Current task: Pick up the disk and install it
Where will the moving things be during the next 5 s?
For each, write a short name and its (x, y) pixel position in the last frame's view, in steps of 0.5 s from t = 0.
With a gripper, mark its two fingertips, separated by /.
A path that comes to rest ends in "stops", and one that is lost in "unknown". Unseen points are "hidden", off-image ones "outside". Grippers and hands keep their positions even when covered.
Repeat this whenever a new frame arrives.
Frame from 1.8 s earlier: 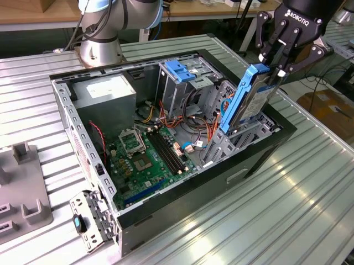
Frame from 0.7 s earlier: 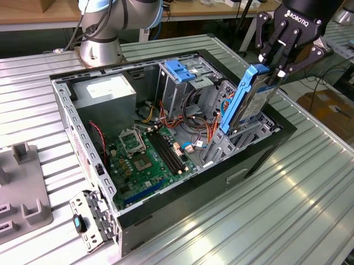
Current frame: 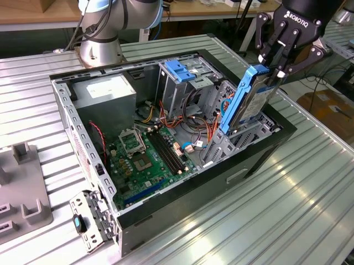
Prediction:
hard disk in blue caddy: (250, 99) (249, 100) (249, 101) (248, 102) (247, 104) (245, 107) (242, 115) (239, 120) (237, 124) (234, 128) (233, 131)
gripper: (262, 75)/(271, 83) (261, 76)/(271, 84) (261, 77)/(270, 85) (260, 78)/(269, 86) (258, 81)/(268, 89) (256, 85)/(265, 93) (252, 91)/(261, 99) (249, 97)/(257, 105) (247, 101)/(255, 109) (243, 107)/(251, 115) (242, 110)/(249, 118)

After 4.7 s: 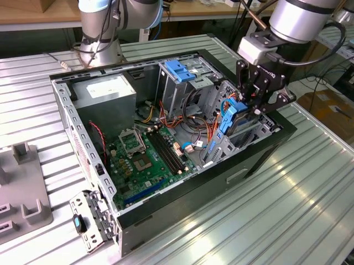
hard disk in blue caddy: (233, 130) (232, 132) (231, 135) (229, 138) (228, 140) stops
gripper: (242, 109)/(250, 117) (242, 110)/(249, 118) (241, 109)/(250, 118) (240, 109)/(250, 119) (240, 110)/(250, 120) (239, 111)/(249, 121) (239, 111)/(249, 121) (239, 111)/(249, 121) (239, 107)/(249, 117) (241, 103)/(251, 113) (243, 102)/(253, 111)

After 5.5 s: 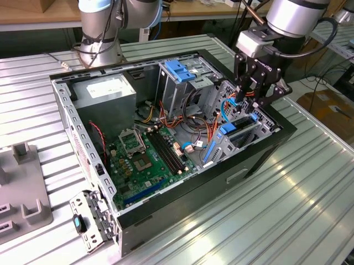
gripper: (241, 100)/(250, 110) (238, 103)/(247, 112) (238, 103)/(247, 112) (240, 106)/(244, 110) (241, 107)/(243, 109) (241, 107)/(243, 109) (243, 108)/(244, 110) (243, 110)/(245, 111) stops

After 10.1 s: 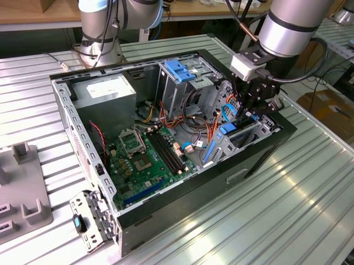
gripper: (242, 115)/(244, 117) (241, 116)/(243, 118) (241, 117)/(243, 118) (241, 116)/(244, 119) (239, 115)/(245, 120) (241, 112)/(247, 118) (241, 111)/(248, 116) (243, 110)/(249, 116) (244, 109)/(251, 114) stops

